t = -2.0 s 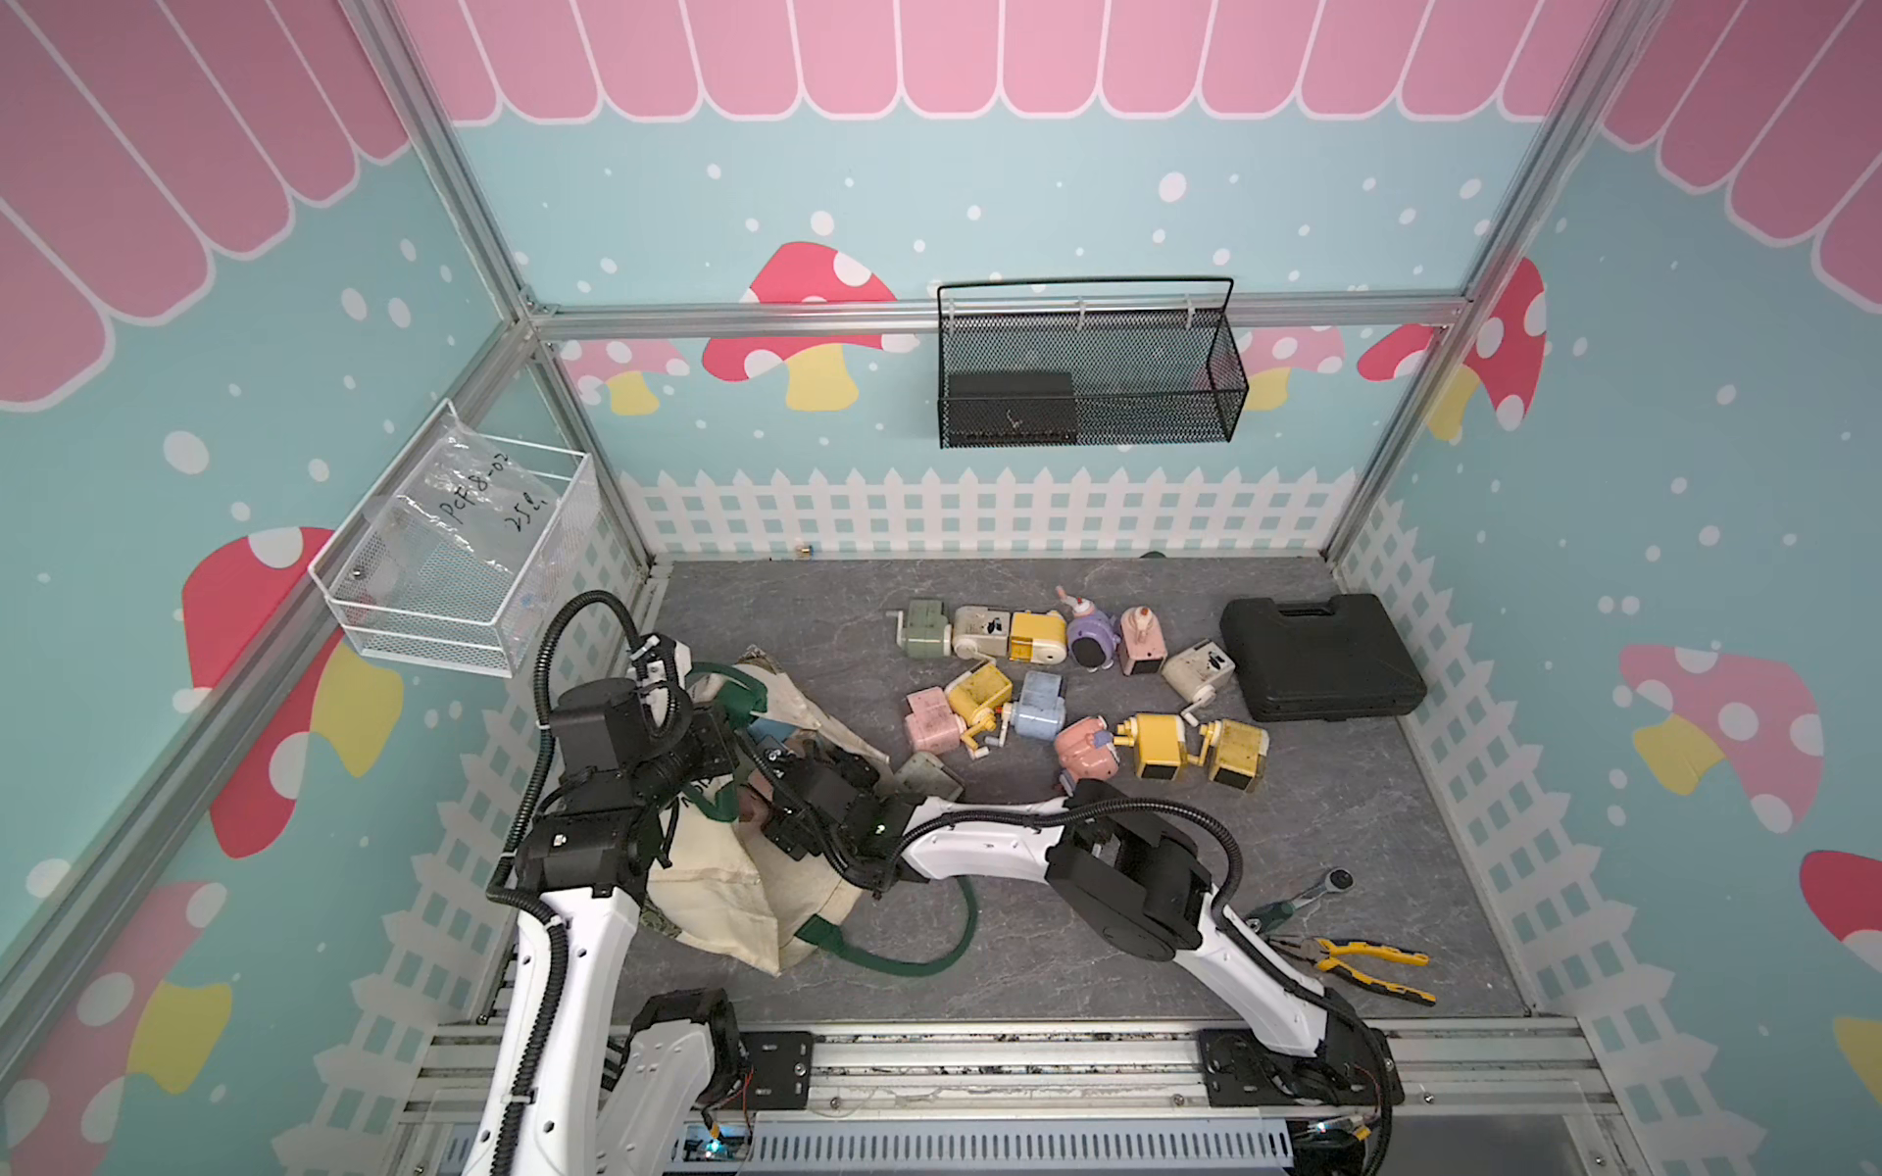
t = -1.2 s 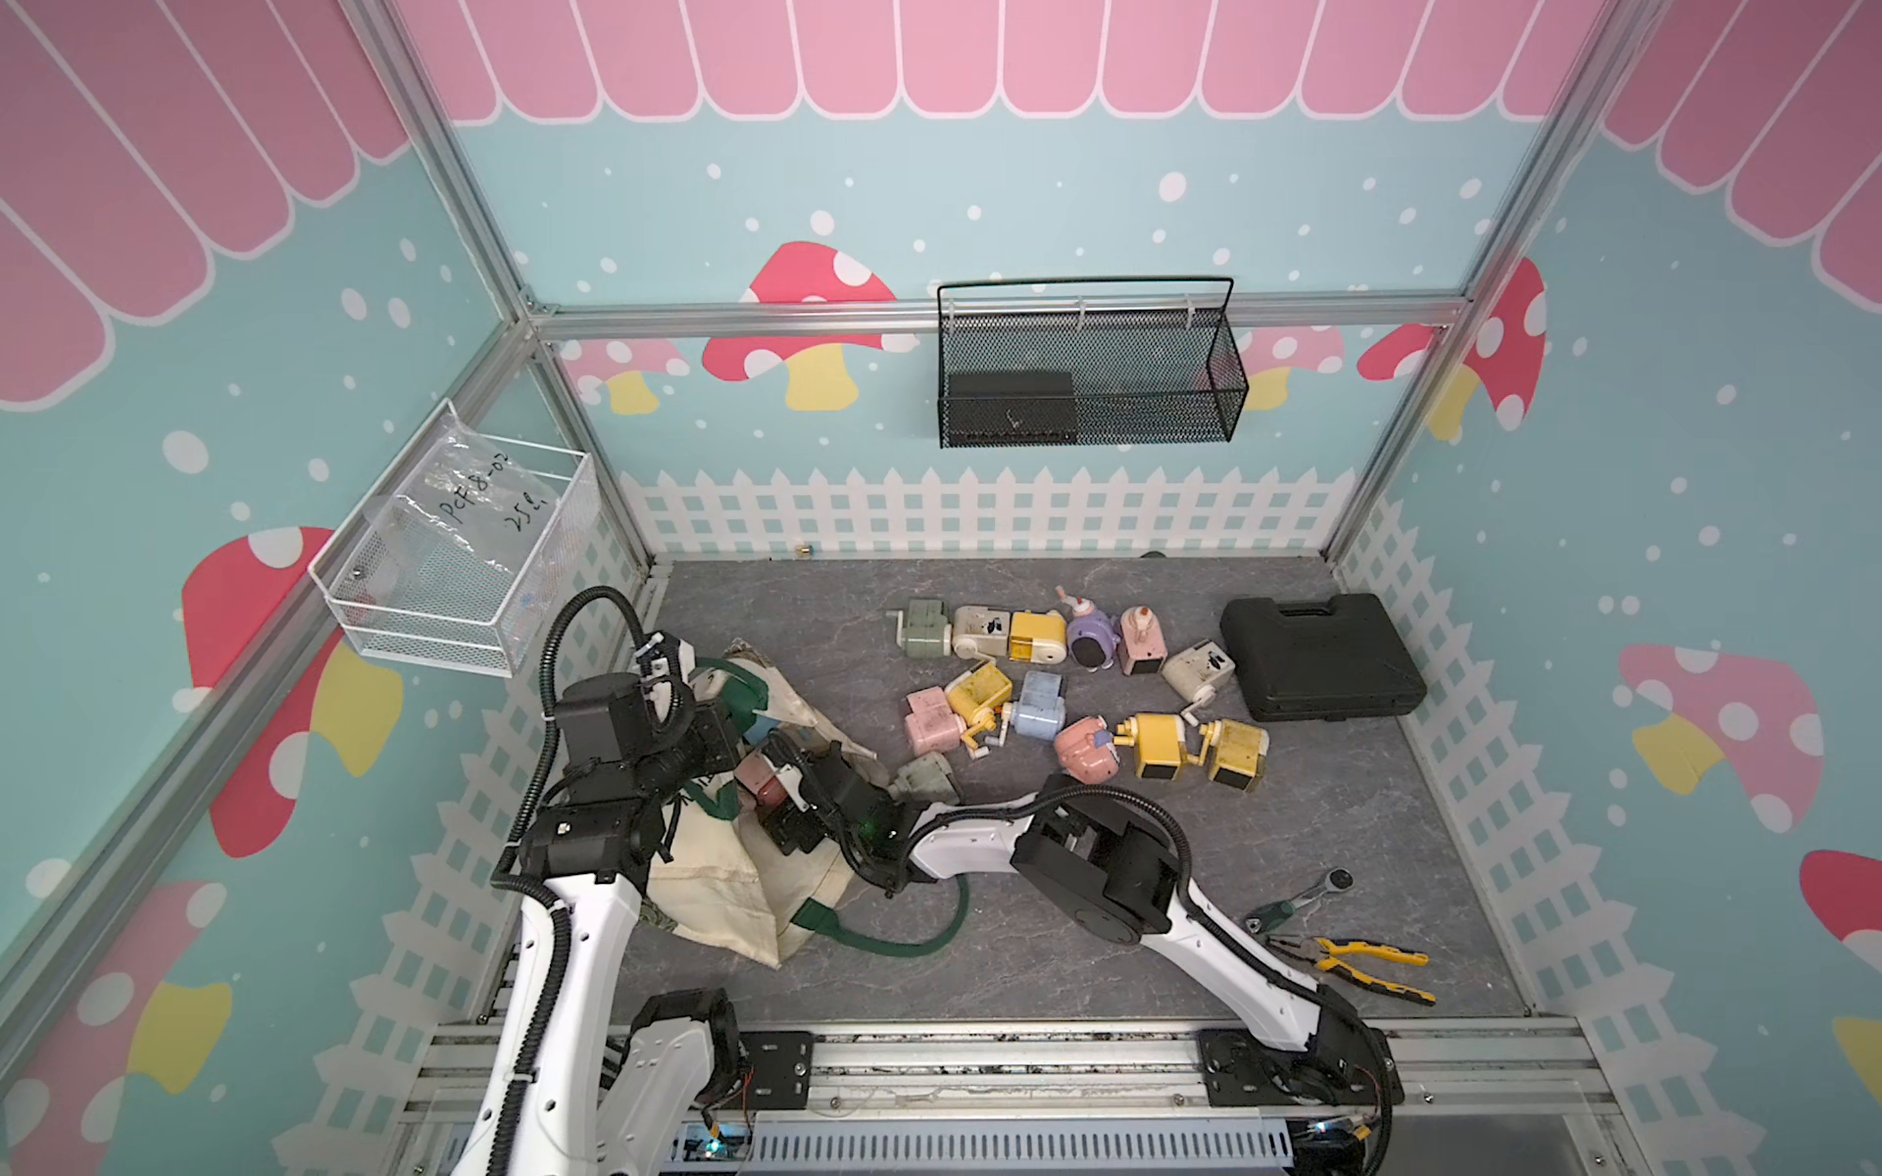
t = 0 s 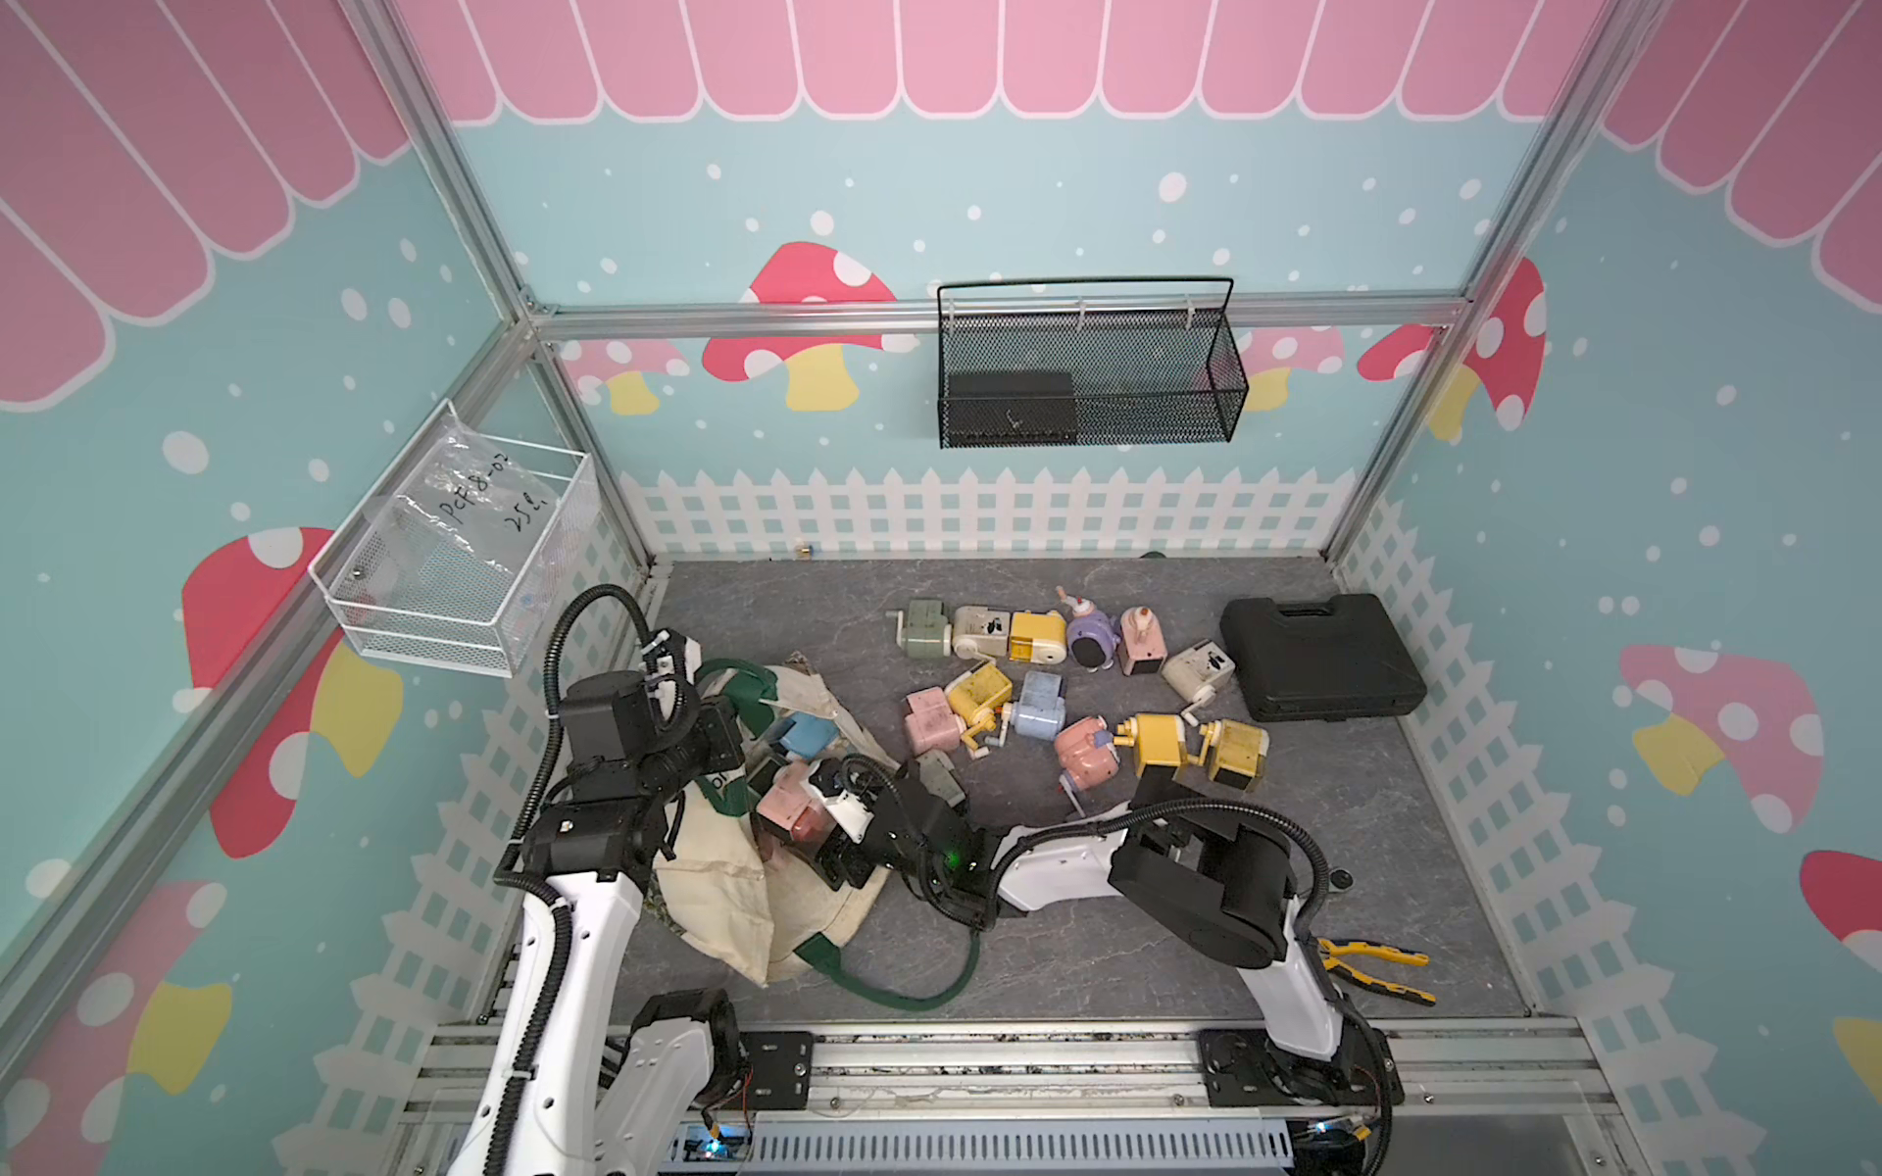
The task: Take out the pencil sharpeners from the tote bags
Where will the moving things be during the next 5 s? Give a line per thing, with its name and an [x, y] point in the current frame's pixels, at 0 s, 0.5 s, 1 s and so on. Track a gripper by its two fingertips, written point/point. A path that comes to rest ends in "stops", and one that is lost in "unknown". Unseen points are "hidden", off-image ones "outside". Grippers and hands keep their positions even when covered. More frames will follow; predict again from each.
pink pencil sharpener: [794, 808] [791, 829] [835, 823] [929, 798] [1003, 782] [995, 797] stops
robot's right gripper: [789, 841]/[827, 790] [787, 870]/[819, 813] [837, 880]/[864, 814] [952, 799]/[992, 748] [1002, 829]/[1046, 791] [984, 832]/[1028, 794] [981, 822]/[1035, 775] [937, 835]/[961, 786] [765, 891]/[781, 855] [677, 920]/[699, 861] [741, 889]/[782, 824]

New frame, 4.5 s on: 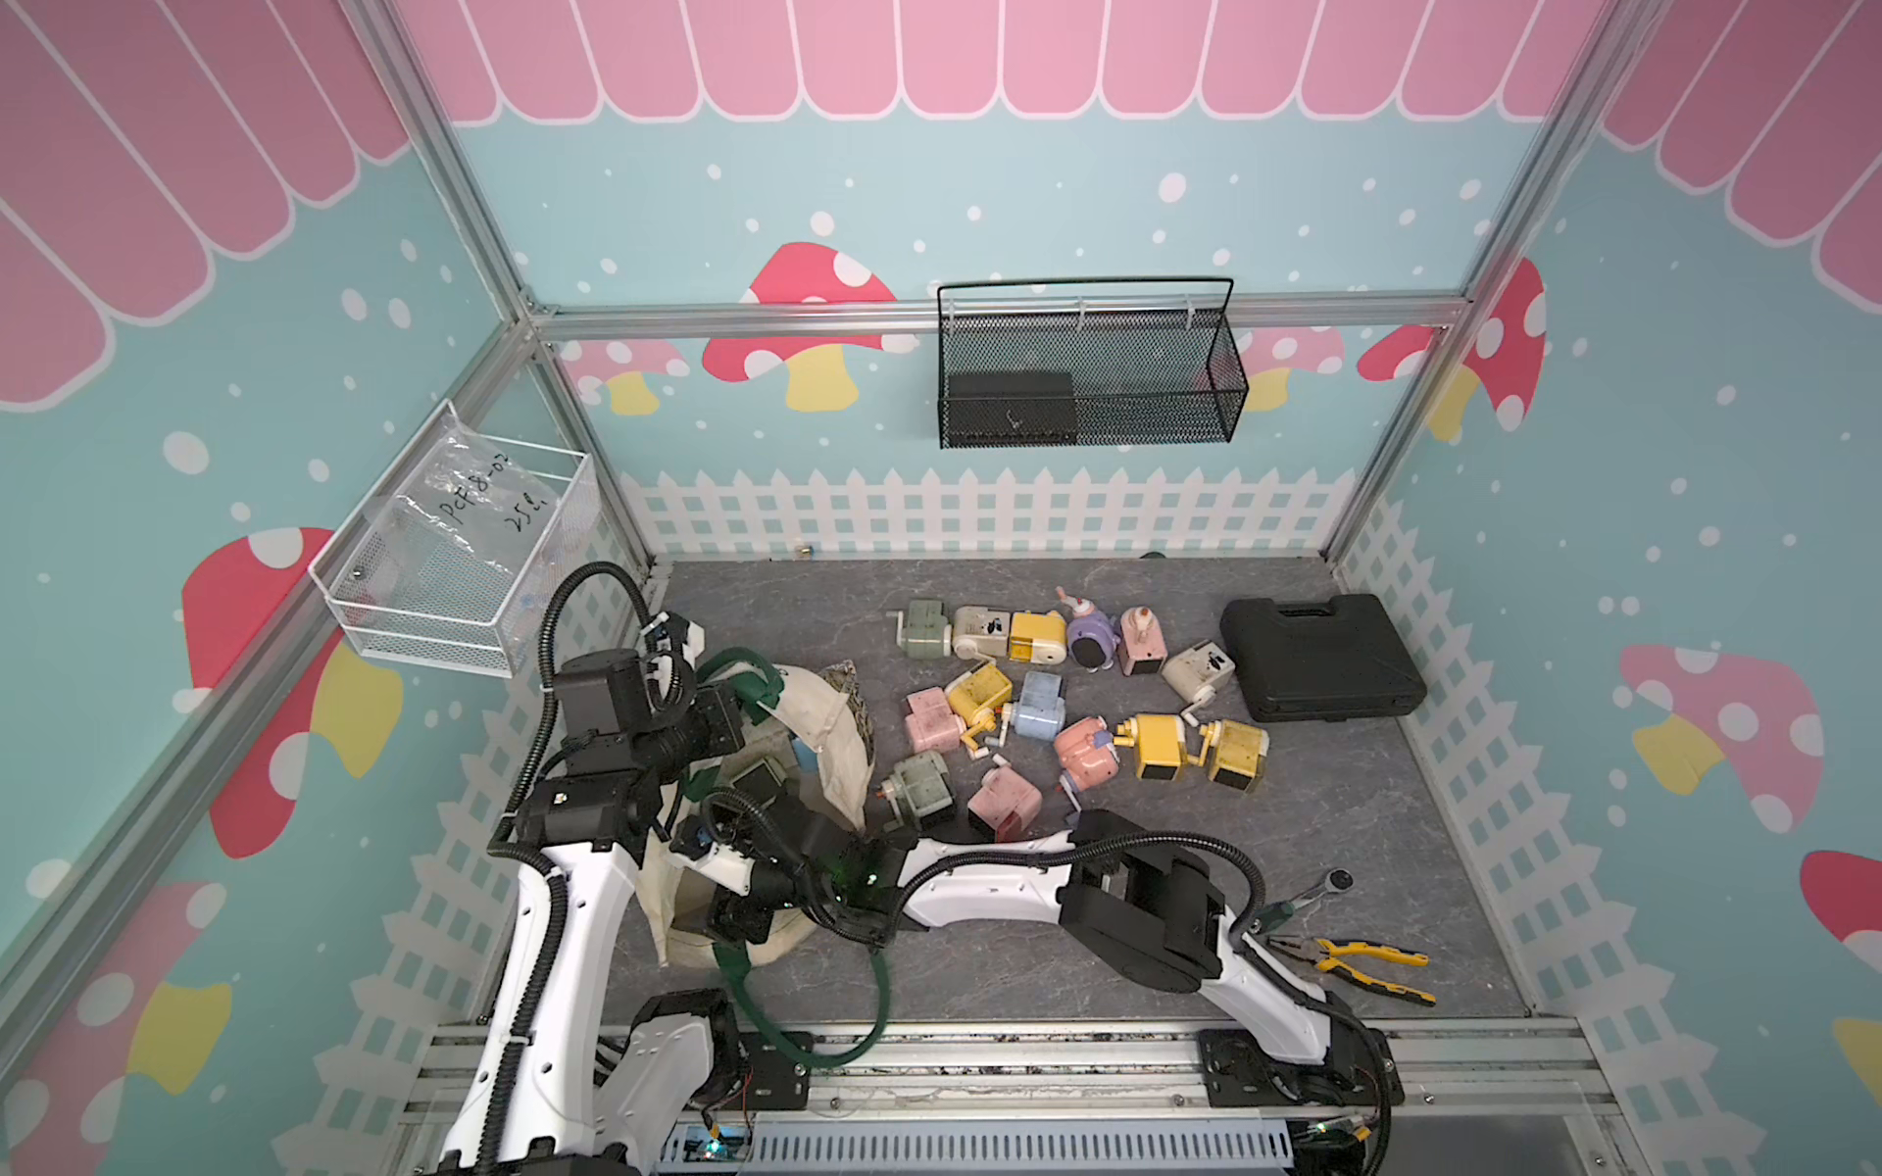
pink sharpener with dark base: hidden hidden hidden hidden hidden [791, 862] [934, 856] [1076, 850] [1080, 831] stops
robot's right gripper: [673, 920]/[694, 864] [745, 891]/[785, 826] [728, 882]/[773, 820] [707, 880]/[737, 821] [710, 866]/[732, 822] [730, 881]/[749, 840] [742, 902]/[760, 858] [785, 914]/[799, 864] [948, 806]/[971, 776] [1053, 856]/[1078, 839] [1067, 866]/[1094, 856]

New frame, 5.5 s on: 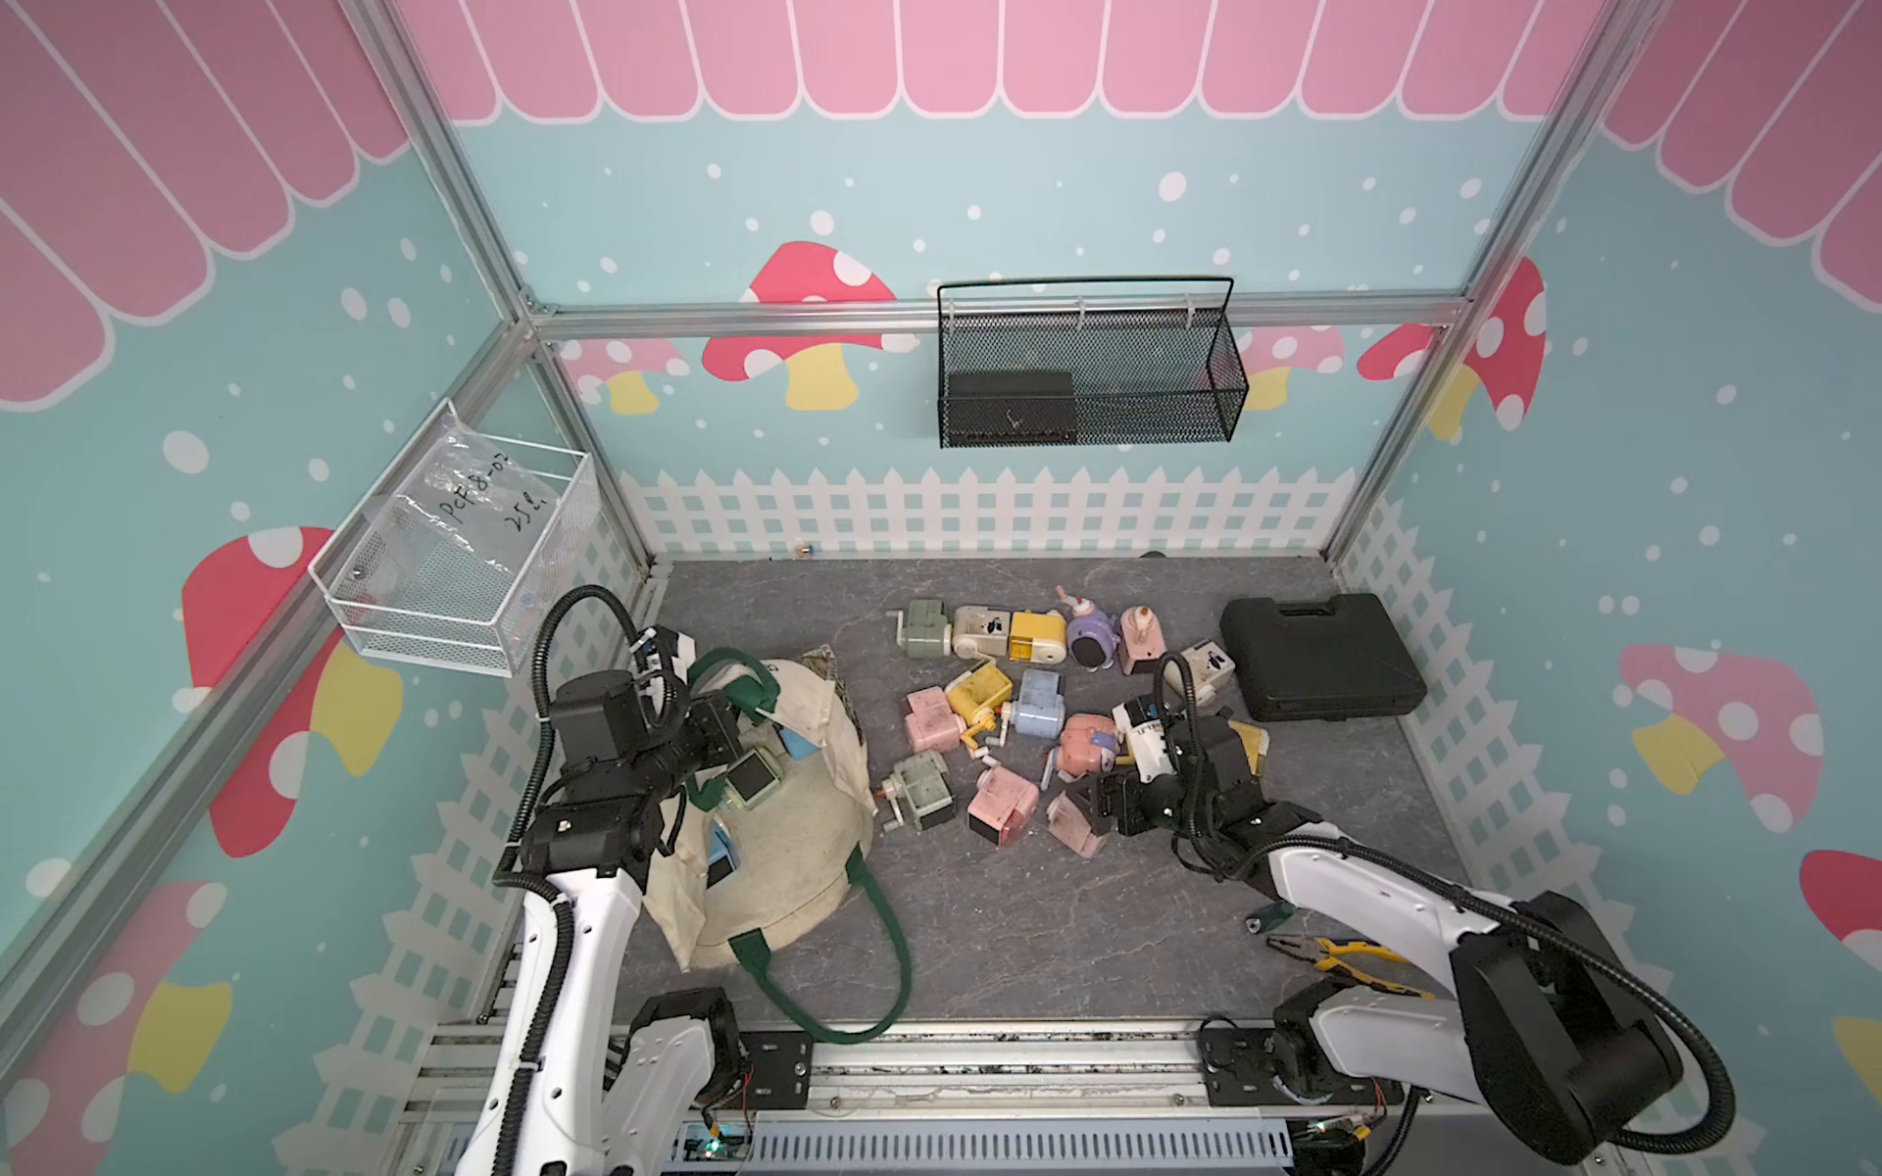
robot's right gripper: [1057, 821]/[1084, 815] [1047, 812]/[1084, 805] [1065, 797]/[1115, 786] [1066, 765]/[1103, 745] [928, 874]/[949, 834] [785, 922]/[811, 878] [737, 900]/[766, 858] [699, 900]/[743, 837] [717, 878]/[765, 814] [728, 923]/[757, 847] [692, 920]/[722, 843]

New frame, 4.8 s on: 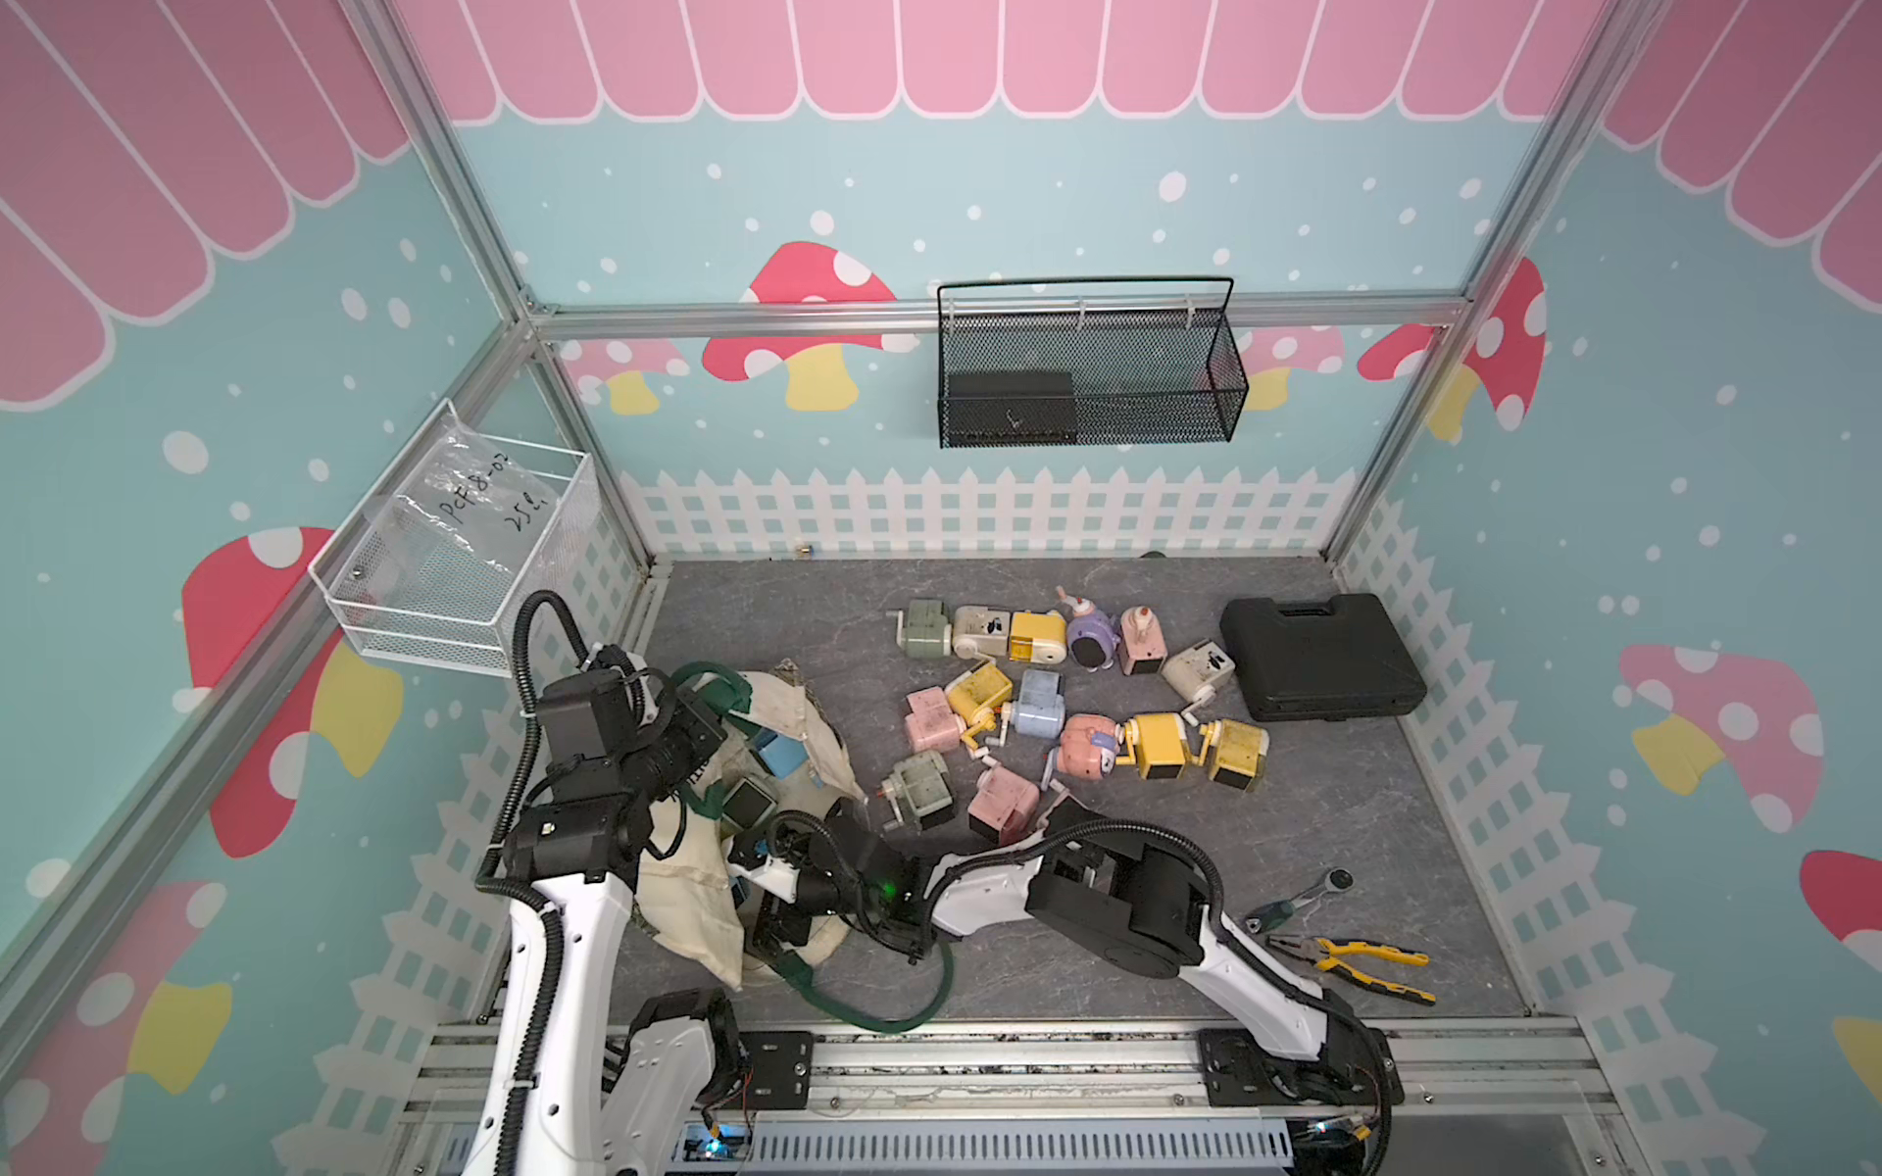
blue pencil sharpener: [738, 873] [738, 867] [747, 850] [747, 858] [749, 865] [752, 867] [757, 870] [768, 876] [794, 888] stops
robot's right gripper: [711, 936]/[735, 857] [703, 899]/[739, 838] [751, 869]/[789, 818] [728, 903]/[752, 832] [712, 891]/[736, 813] [716, 899]/[728, 838] [725, 895]/[735, 846] [764, 897]/[777, 849] [797, 913]/[816, 861] stops

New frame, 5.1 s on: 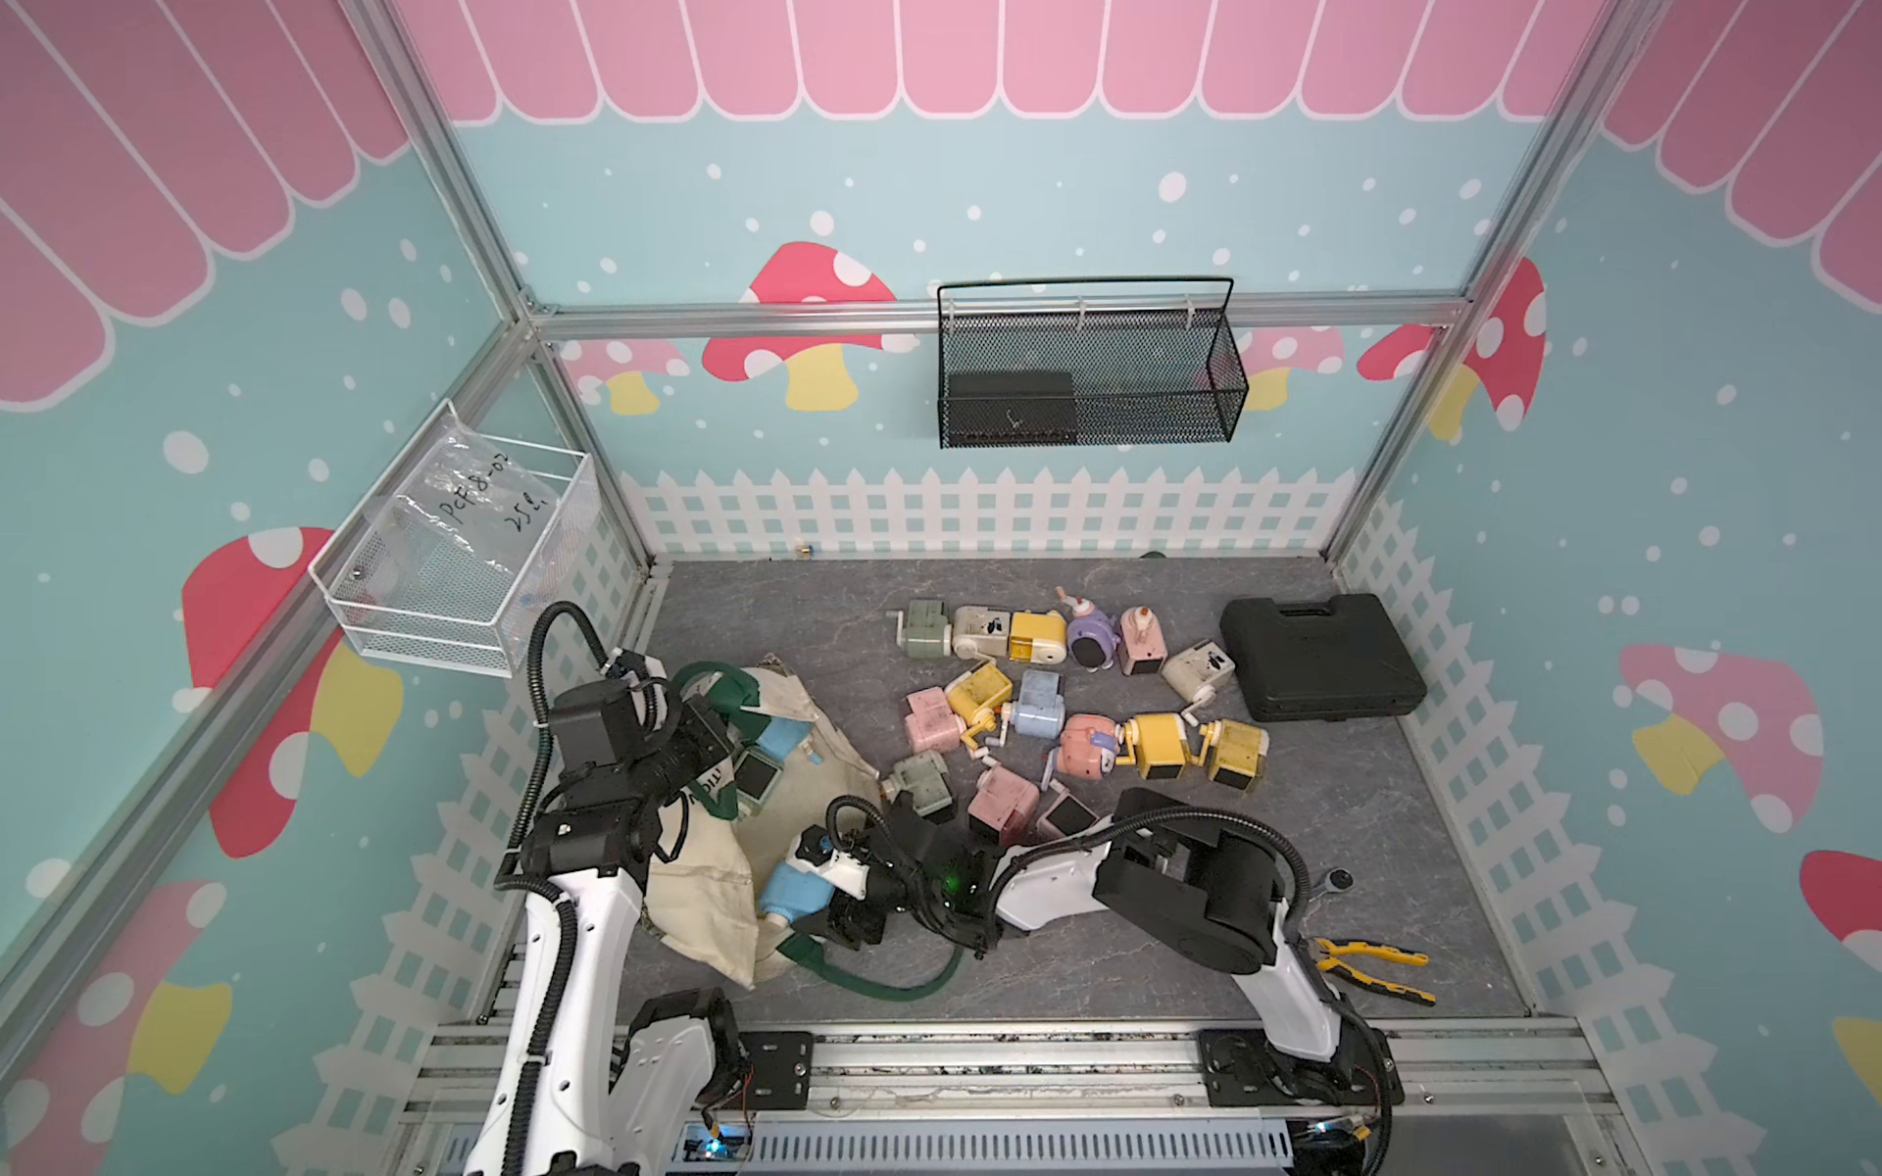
blue pencil sharpener: [797, 891] [849, 861] [976, 788] [1104, 775] [1157, 795] [1152, 822] hidden hidden hidden hidden hidden
robot's right gripper: [795, 921]/[812, 868] [830, 908]/[847, 850] [976, 800]/[1012, 756] [1111, 778]/[1163, 766] [1142, 811]/[1195, 815] [1131, 830]/[1181, 836] [1119, 830]/[1178, 832] [1105, 760]/[1157, 745] [925, 847]/[955, 801] [806, 885]/[834, 831] [758, 877]/[789, 826]

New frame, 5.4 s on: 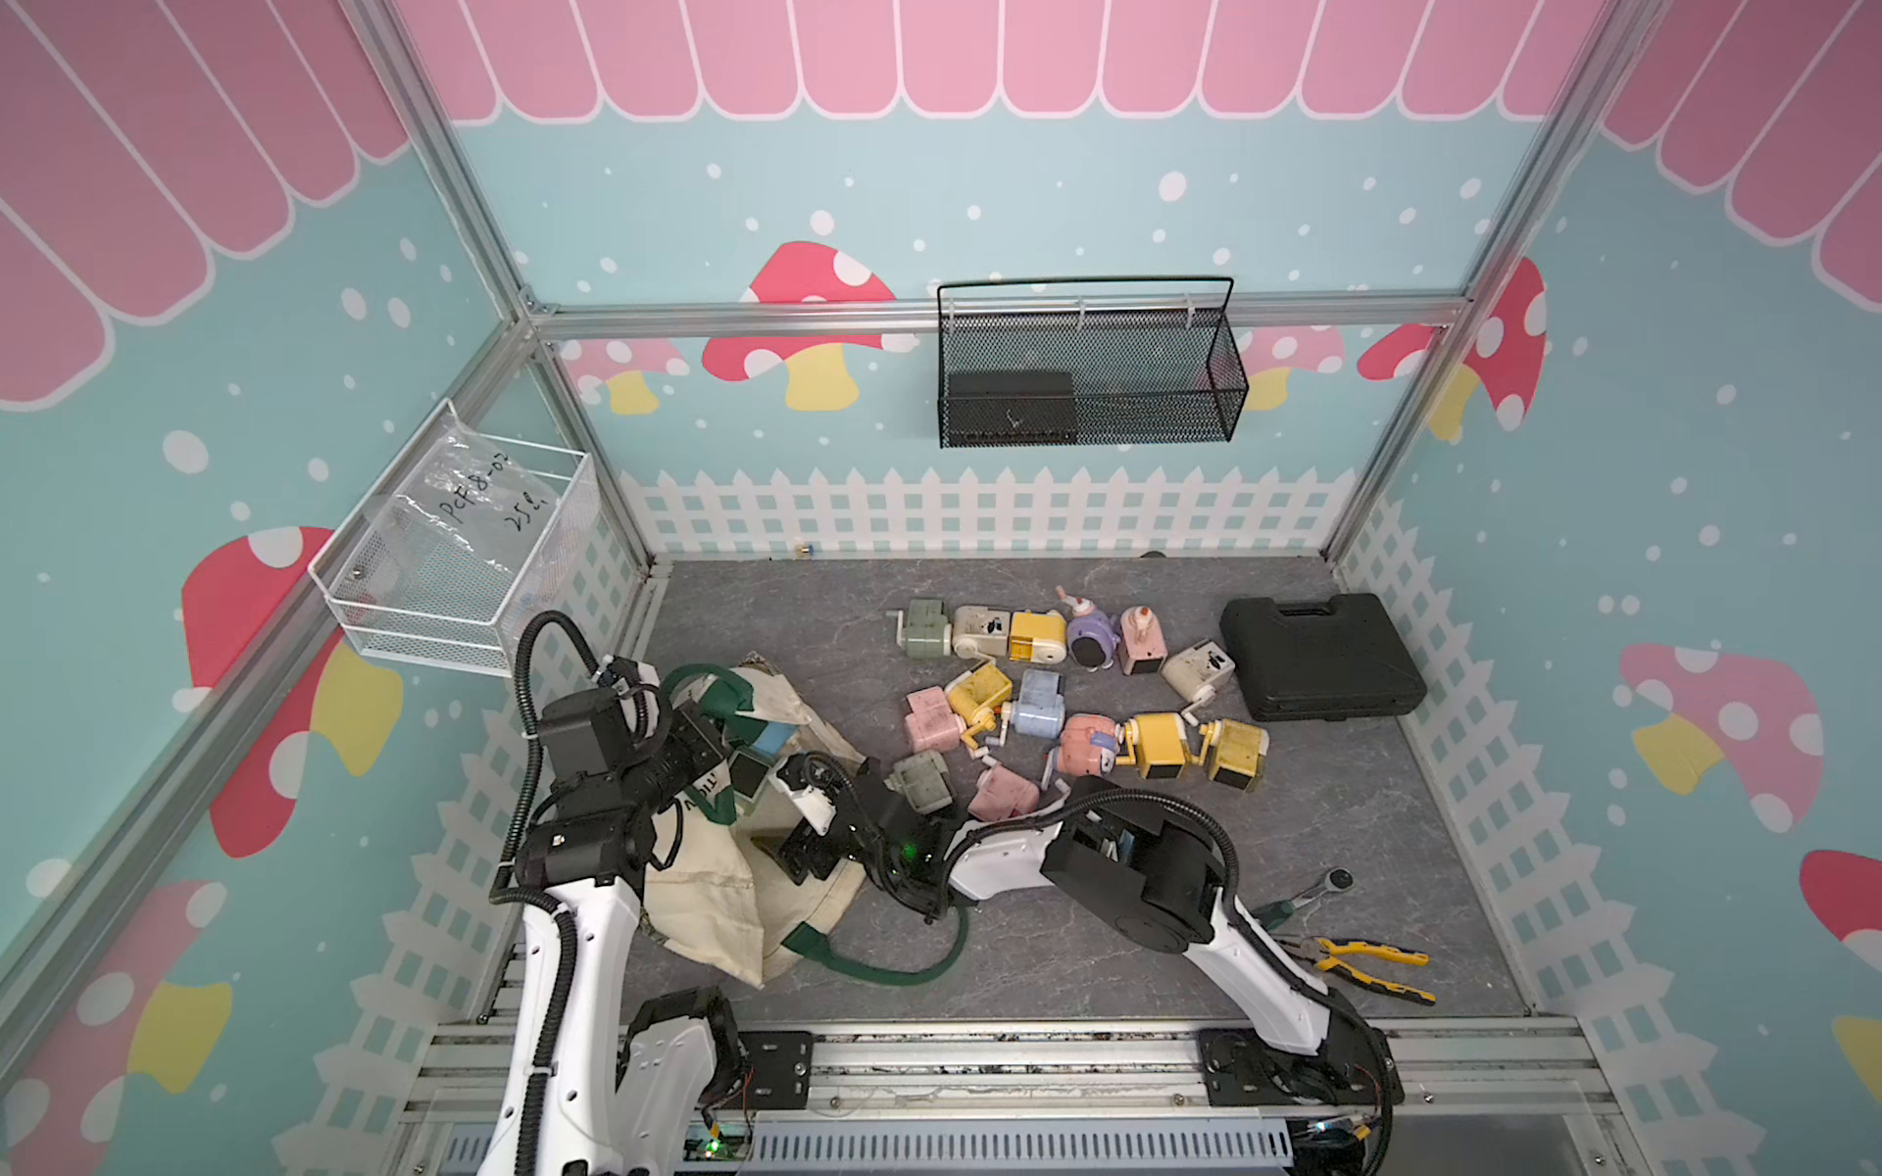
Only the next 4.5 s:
green sharpener with dark base: [747, 776] [748, 777] [751, 784] [753, 794] [753, 795] [765, 810] [811, 853] [878, 859] [1038, 770] [1159, 744]
robot's right gripper: [755, 838]/[798, 786] [738, 808]/[788, 756] [736, 800]/[774, 758] [725, 808]/[761, 760] [714, 800]/[747, 756] [740, 816]/[768, 774] [786, 855]/[810, 805] [855, 870]/[878, 816] [1023, 758]/[1063, 726] [1152, 723]/[1202, 720]

